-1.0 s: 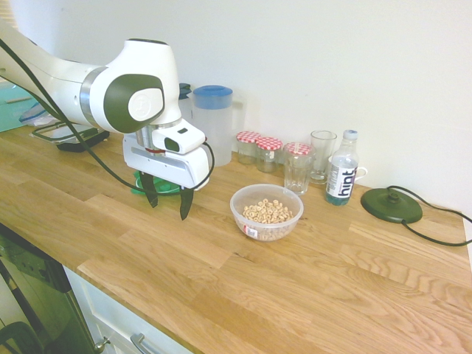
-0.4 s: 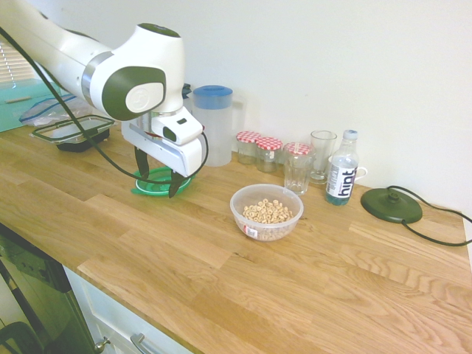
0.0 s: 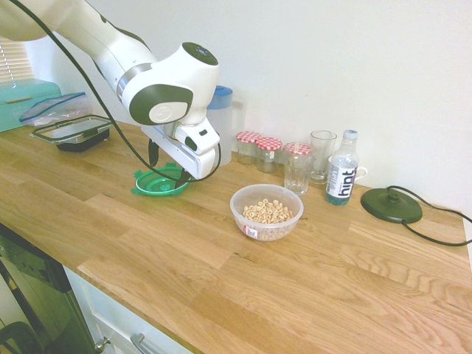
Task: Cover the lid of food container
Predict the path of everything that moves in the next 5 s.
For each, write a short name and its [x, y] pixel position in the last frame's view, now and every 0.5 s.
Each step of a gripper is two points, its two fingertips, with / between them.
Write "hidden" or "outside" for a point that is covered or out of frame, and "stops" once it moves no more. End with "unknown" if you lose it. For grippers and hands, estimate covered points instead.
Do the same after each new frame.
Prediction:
green lid with white handle: [162, 181] [162, 181] [162, 181] [162, 181] [162, 181] [161, 180] [153, 172] [143, 160] [133, 148] [158, 135] [242, 120]
gripper: [178, 186]/[157, 166] [188, 185]/[168, 166] [186, 194]/[168, 174] [181, 193]/[167, 169] [179, 196]/[166, 171] [176, 194]/[167, 177] [174, 193]/[171, 188] [167, 182]/[166, 181] [154, 148]/[153, 147] [182, 133]/[181, 133] [257, 95]/[256, 96]

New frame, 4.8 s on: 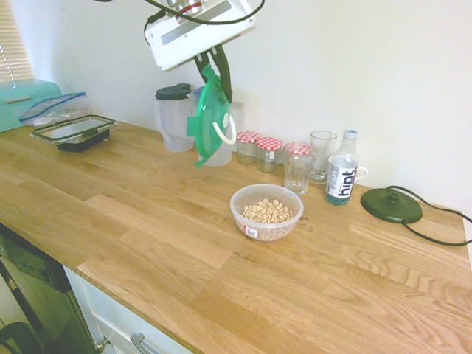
green lid with white handle: [211, 118] [290, 122] [296, 158] [287, 170] [271, 178] [269, 182] [270, 186] [268, 191] [264, 192] [260, 194] [258, 198]
gripper: [228, 100]/[226, 101] [299, 94]/[298, 95] [298, 126]/[298, 127] [283, 143]/[282, 144] [267, 149]/[266, 150] [264, 154]/[263, 156] [264, 158]/[263, 159] [262, 164]/[262, 165] [259, 165]/[259, 166] [251, 167]/[250, 171] [240, 165]/[232, 182]

